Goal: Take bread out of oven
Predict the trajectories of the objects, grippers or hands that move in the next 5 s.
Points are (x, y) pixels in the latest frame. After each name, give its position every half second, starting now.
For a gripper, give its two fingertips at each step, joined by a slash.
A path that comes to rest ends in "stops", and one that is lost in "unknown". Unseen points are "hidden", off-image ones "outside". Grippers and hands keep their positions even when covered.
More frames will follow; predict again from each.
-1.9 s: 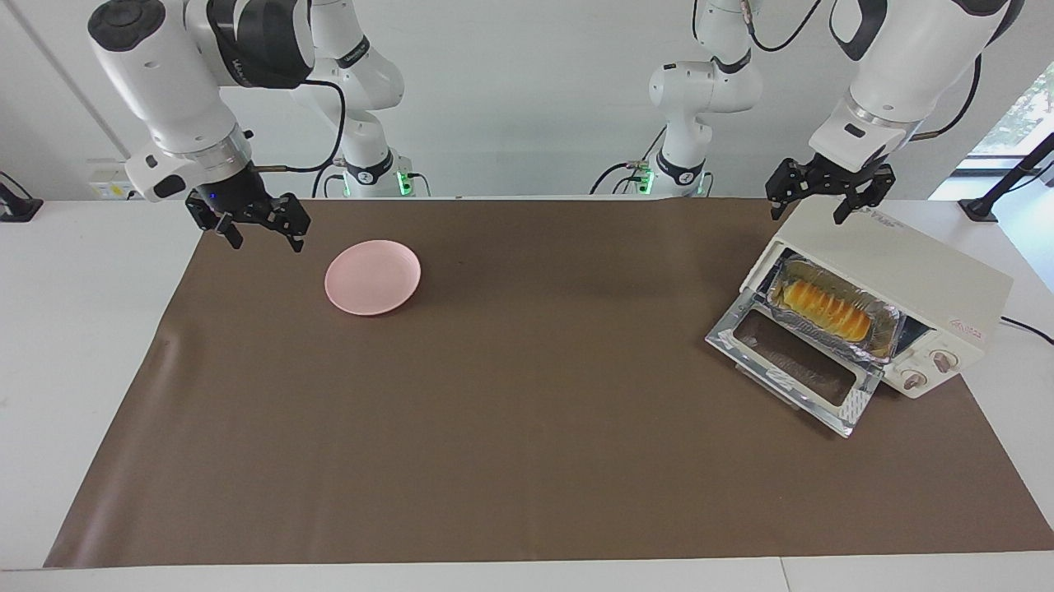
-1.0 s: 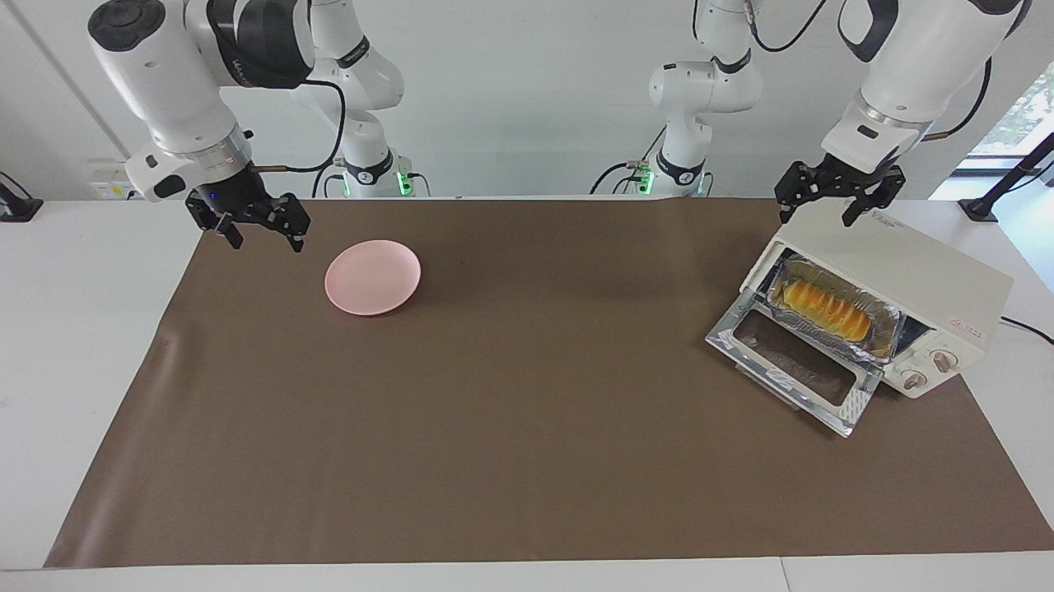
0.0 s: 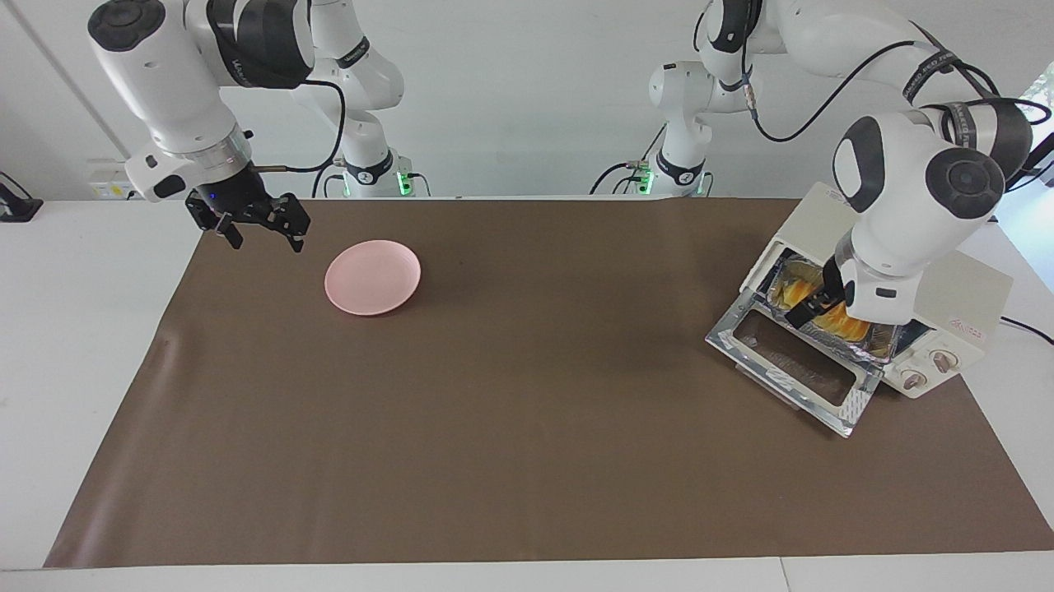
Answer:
foil tray: (832, 309) (832, 309) (832, 309) (832, 309) (834, 317) (826, 327) (731, 345) (616, 342) (532, 332) (508, 327) (507, 334)
ridged yellow bread: (825, 309) (825, 309) (825, 309) (825, 309) (825, 317) (815, 327) (723, 343) (609, 340) (529, 332) (511, 329) (511, 337)
robot's left gripper: (810, 347)/(838, 308) (806, 356)/(824, 313) (805, 363)/(822, 323) (801, 367)/(817, 328) (803, 355)/(809, 342) (817, 357)/(817, 356) (706, 366)/(706, 366) (559, 363)/(560, 362) (484, 329)/(485, 329) (478, 332)/(479, 332) (459, 329)/(488, 330)

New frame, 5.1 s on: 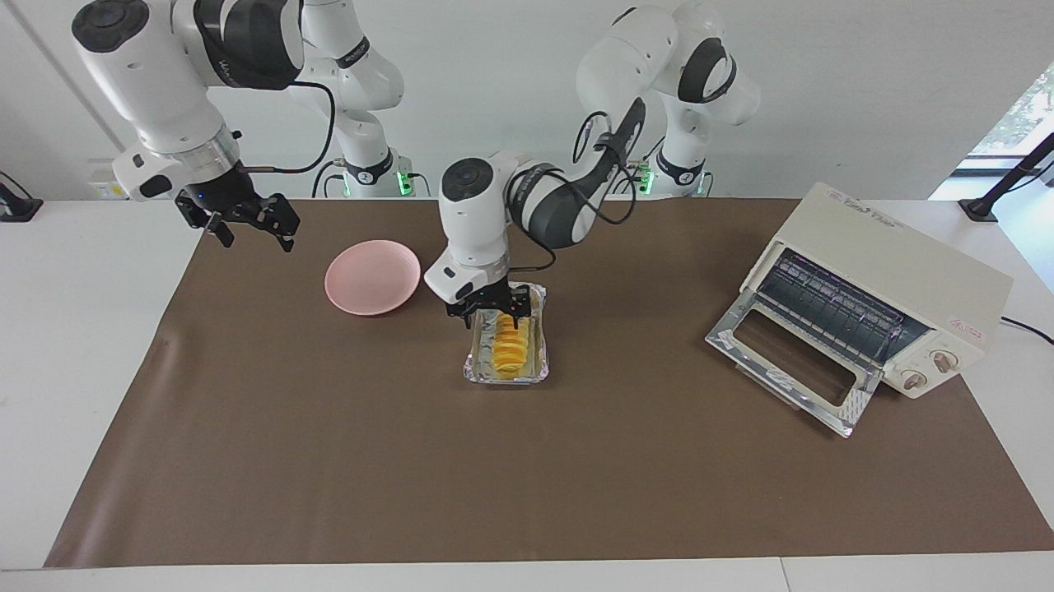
foil tray: (507, 334) (507, 334) (507, 334) (507, 334) (507, 334) (507, 334) (506, 335) (504, 337) (410, 355) (347, 365) (347, 362)
ridged yellow bread: (511, 337) (511, 337) (511, 337) (511, 337) (511, 337) (510, 337) (509, 337) (506, 340) (417, 358) (357, 365) (357, 362)
robot's left gripper: (466, 326)/(504, 326) (602, 296)/(656, 290) (731, 267)/(784, 257) (762, 211)/(813, 204) stops
robot's right gripper: (235, 243)/(291, 247) (271, 258)/(329, 257) (405, 298)/(457, 297) (456, 322)/(503, 325) (450, 324)/(495, 328) (449, 324)/(489, 327) (471, 332)/(476, 333) (442, 344)/(443, 344) (324, 354)/(324, 354) stops

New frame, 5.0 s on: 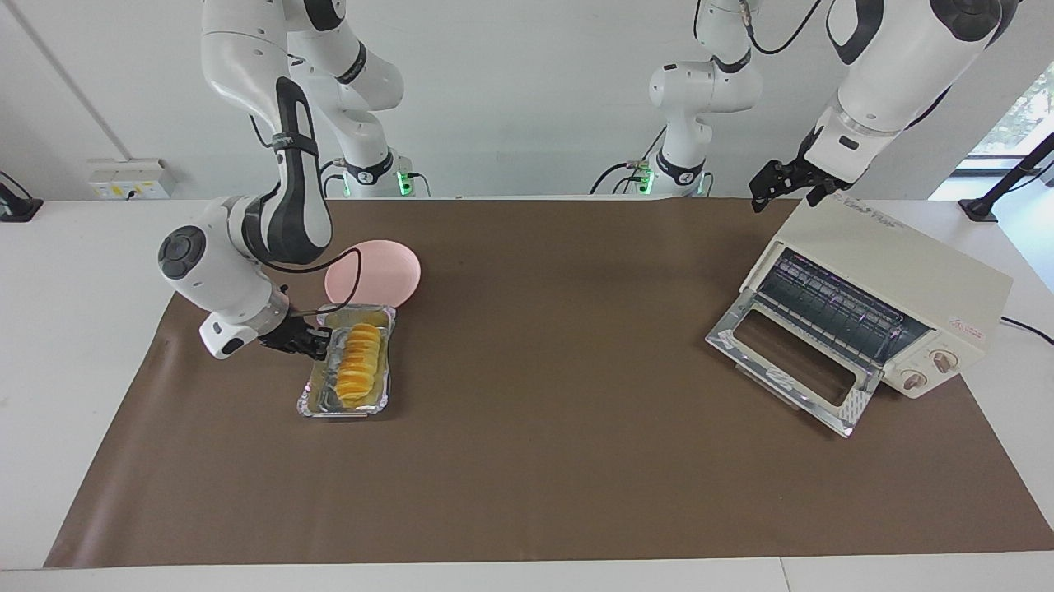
ridged yellow bread: (357, 362) (357, 362) (357, 362) (357, 362) (357, 362) (354, 347) (346, 283) (358, 237) (363, 250) (369, 261) (375, 271)
robot's right gripper: (321, 356)/(322, 356) (300, 359)/(332, 358) (321, 356)/(366, 353) (332, 355)/(373, 353) (349, 357)/(362, 357) (349, 345)/(353, 345) (340, 275)/(345, 275) (354, 232)/(359, 233) (361, 241)/(366, 241) (364, 259)/(368, 259) (373, 266)/(377, 266)

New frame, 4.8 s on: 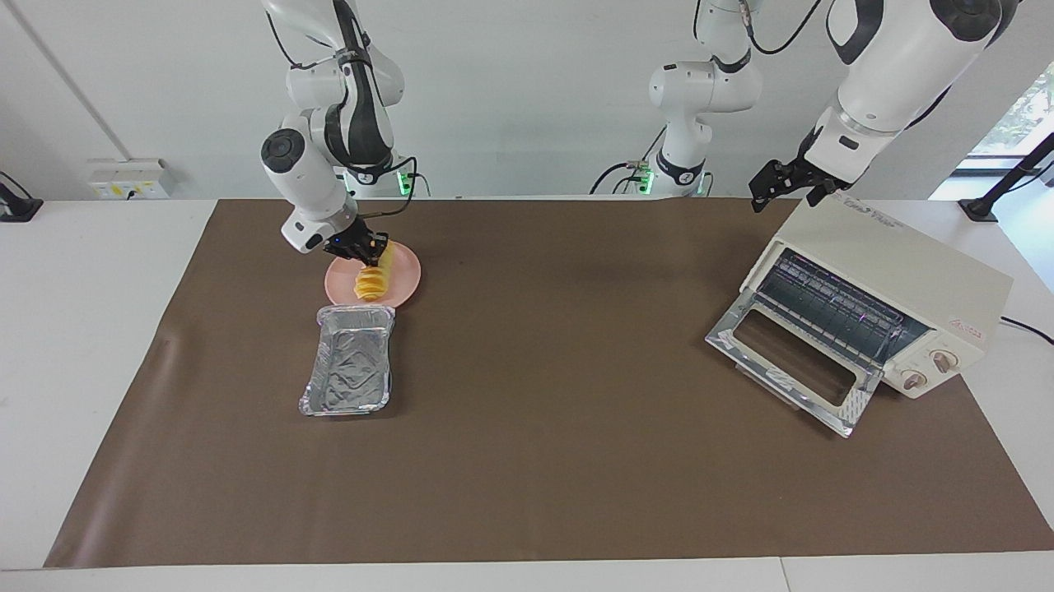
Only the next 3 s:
robot's right gripper: (370, 264)/(374, 264) (367, 267)/(384, 266) (333, 262)/(377, 258) (259, 232)/(312, 230) (224, 230)/(283, 231) stops

